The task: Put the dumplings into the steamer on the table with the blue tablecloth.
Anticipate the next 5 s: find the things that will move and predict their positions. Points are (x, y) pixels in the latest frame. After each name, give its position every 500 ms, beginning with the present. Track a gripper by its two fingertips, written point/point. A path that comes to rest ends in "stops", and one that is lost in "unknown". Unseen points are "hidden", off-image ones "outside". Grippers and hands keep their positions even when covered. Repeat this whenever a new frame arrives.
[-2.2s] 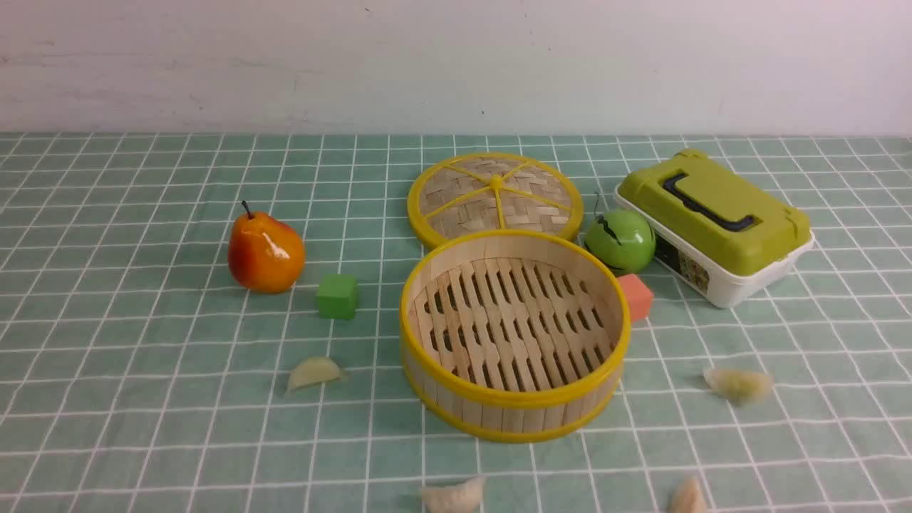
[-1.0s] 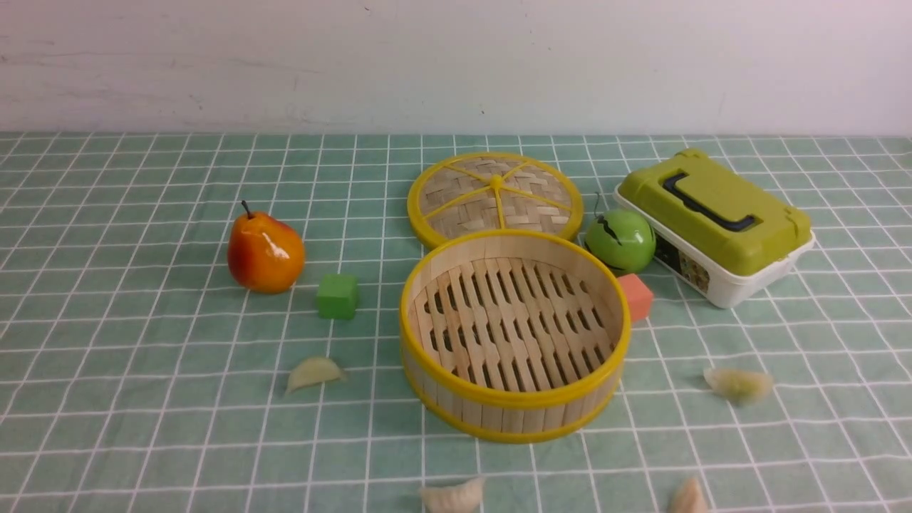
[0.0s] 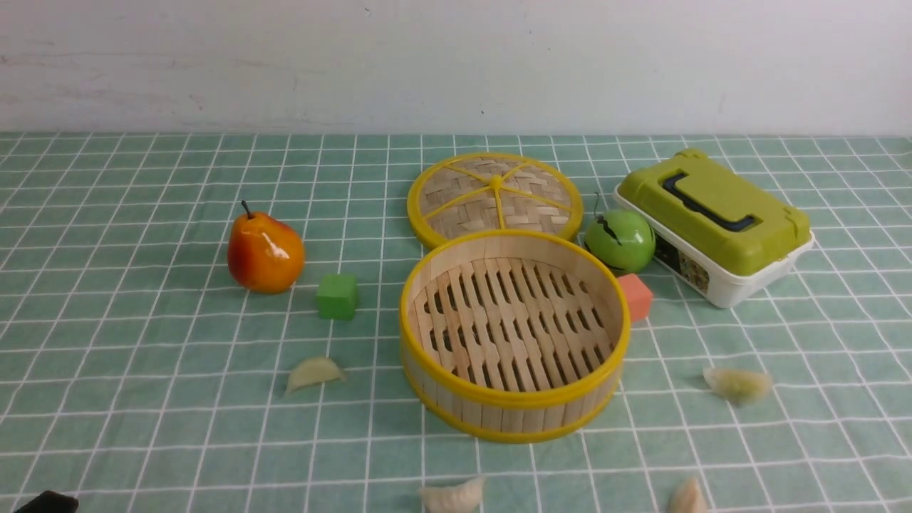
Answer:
pale green dumpling: (315, 373) (315, 373) (315, 373) (315, 373) (315, 375) (315, 377) (409, 343) (527, 301) (550, 297) stops
robot's left gripper: outside/(31, 498) (7, 476)/outside (55, 353)/(55, 353) (235, 358)/(247, 364) (319, 320)/(367, 357) (334, 365)/(355, 374) (369, 244)/(389, 248) (575, 262)/(595, 265) (559, 286)/(600, 292) (471, 193)/(543, 215) (446, 430)/(487, 483)
robot's right gripper: outside outside outside (800, 480)/(800, 480) (804, 477)/(805, 476) (812, 485)/(814, 483) (802, 492)/(804, 490) outside outside outside outside

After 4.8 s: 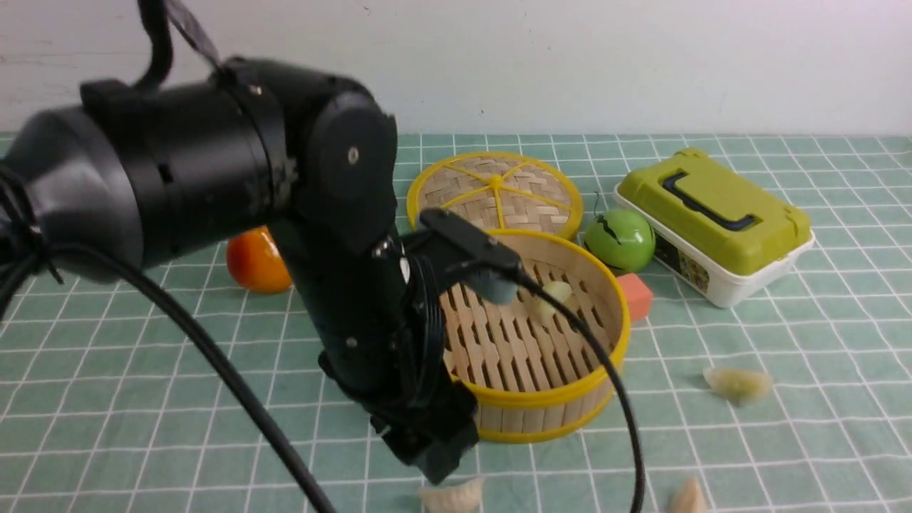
white dumpling: (453, 496) hidden hidden (462, 279) (465, 293) (467, 304) stops
robot's left gripper: (428, 402)/(480, 449) (466, 477)/outside (474, 495)/(486, 512) (499, 270)/(521, 275) (496, 300)/(515, 303) (458, 239)/(517, 249) (377, 171)/(377, 171) (228, 394)/(228, 394) (221, 384)/(221, 384) (221, 391)/(221, 391) (213, 413)/(213, 413)
robot's right gripper: outside outside outside outside outside outside/(910, 489) (674, 469)/(731, 455) outside outside/(703, 512) (541, 317)/(561, 308) (506, 375)/(539, 361)

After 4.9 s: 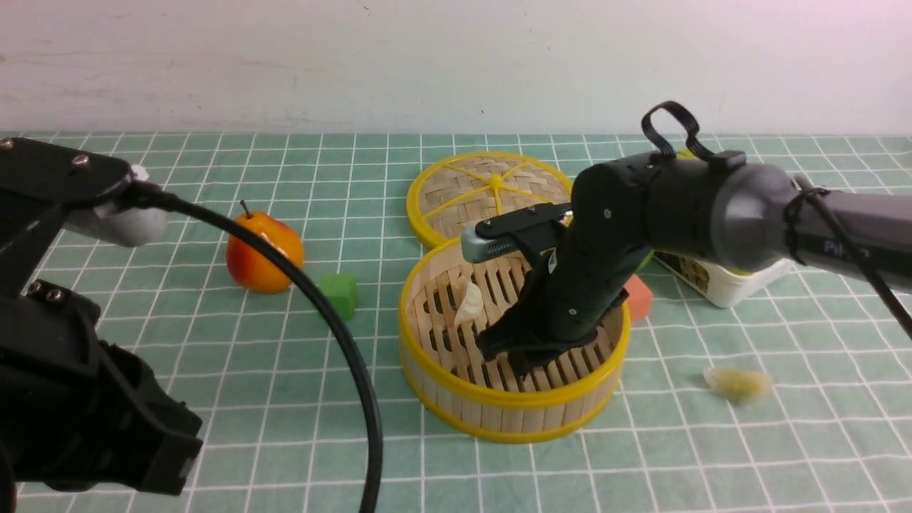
pale green dumpling: (738, 383) (738, 383) (738, 383) hidden hidden (593, 342) stops
robot's left gripper: (213, 413)/(213, 413) (201, 436)/(201, 436) (204, 435)/(205, 435) (207, 427)/(210, 428) (216, 408)/(221, 410) (223, 395)/(229, 397) (146, 497)/(153, 499) (36, 440)/(42, 442) (51, 464)/(60, 467) (52, 471)/(62, 475) (52, 472)/(64, 476)
robot's right gripper: (511, 371)/(532, 363) (625, 326)/(681, 286) (722, 379)/(764, 360) (710, 397)/(734, 387) (622, 293)/(642, 286) (564, 352)/(593, 339) (603, 272)/(627, 262) (705, 228)/(705, 228) (873, 306)/(875, 305) (868, 351)/(871, 348) (894, 397)/(894, 397)

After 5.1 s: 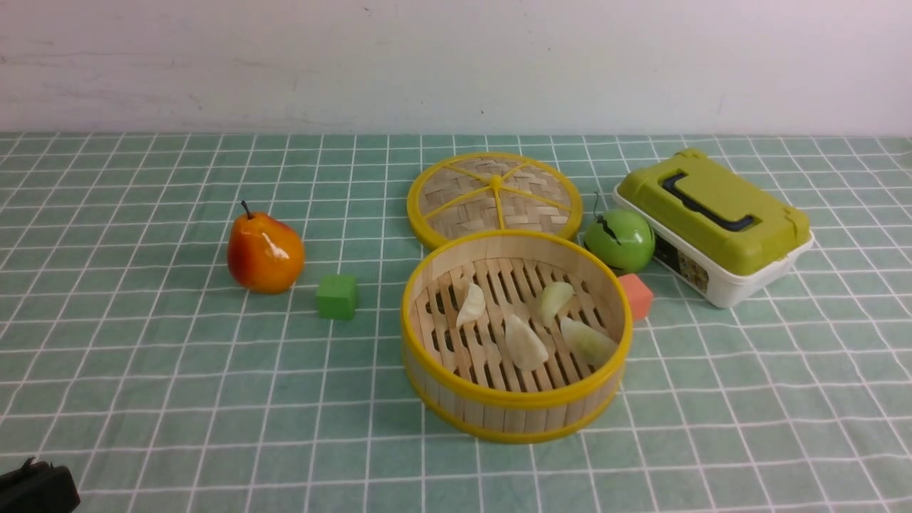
robot's left gripper: (52, 472)/(64, 476) (51, 472)/(64, 476) (50, 474)/(66, 479) (49, 474)/(66, 479) (49, 474)/(67, 480) (48, 473)/(68, 480) (30, 457)/(53, 465) outside outside outside outside

